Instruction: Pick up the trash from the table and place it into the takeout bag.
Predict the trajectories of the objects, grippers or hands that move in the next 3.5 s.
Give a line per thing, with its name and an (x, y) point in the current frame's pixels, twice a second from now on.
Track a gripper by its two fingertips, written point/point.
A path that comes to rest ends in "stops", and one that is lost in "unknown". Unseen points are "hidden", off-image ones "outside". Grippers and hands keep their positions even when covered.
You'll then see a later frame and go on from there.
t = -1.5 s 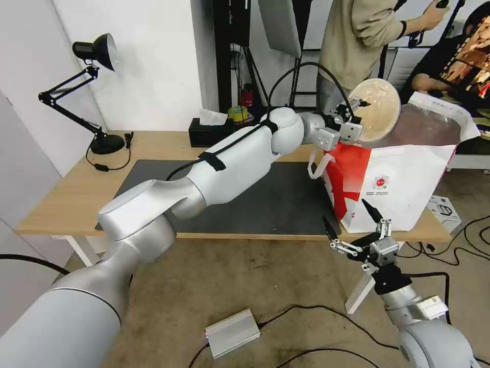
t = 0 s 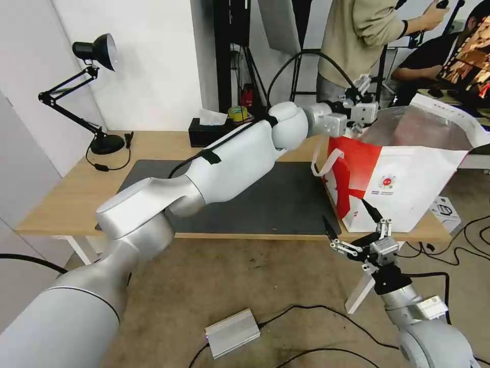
robot's left gripper: (382, 77)/(375, 119) (341, 38)/(352, 81) (269, 50)/(295, 81) (242, 74)/(275, 97) (201, 108)/(237, 125) (145, 136)/(188, 148) (124, 174)/(171, 183) (143, 199)/(190, 207)

